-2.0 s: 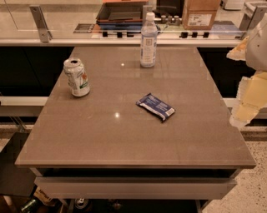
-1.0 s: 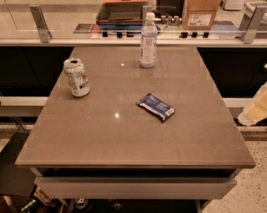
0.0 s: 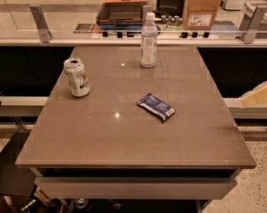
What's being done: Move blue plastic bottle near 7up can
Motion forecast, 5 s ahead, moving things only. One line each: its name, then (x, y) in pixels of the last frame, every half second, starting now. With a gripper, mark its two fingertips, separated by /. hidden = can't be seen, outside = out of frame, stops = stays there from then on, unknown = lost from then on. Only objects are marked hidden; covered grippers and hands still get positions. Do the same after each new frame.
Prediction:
robot gripper: (241, 101)/(265, 63) (233, 93)/(264, 60) (227, 84)/(259, 53) (224, 81)/(257, 51) (219, 72)/(251, 44) (203, 63)/(232, 35) (186, 54)/(213, 27) (172, 51)/(198, 25) (161, 49)/(186, 25) (156, 51)/(180, 29) (154, 52)/(178, 31)

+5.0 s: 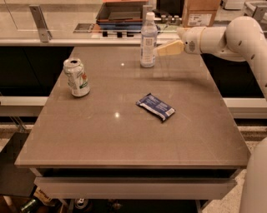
clear plastic bottle with blue label: (149, 42) (149, 42) (148, 42) (148, 42) (148, 40) (147, 37) (144, 36) (134, 43) (127, 43) (120, 43) (109, 45)
robot gripper: (154, 52)/(178, 31) (148, 52)/(170, 32) (143, 50)/(161, 33) (139, 46)/(152, 32) (138, 43)/(143, 35) (137, 40)/(142, 32) (135, 40)/(140, 30) (126, 48)/(130, 37) (118, 47)/(123, 37) (111, 47)/(115, 36) (98, 49)/(103, 38)

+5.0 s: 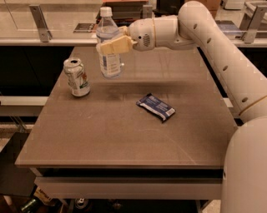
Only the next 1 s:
clear plastic bottle with blue label: (109, 45) (100, 49) (95, 57)
robot gripper: (98, 49)/(103, 38) (88, 53)/(93, 43) (83, 60)/(88, 49)

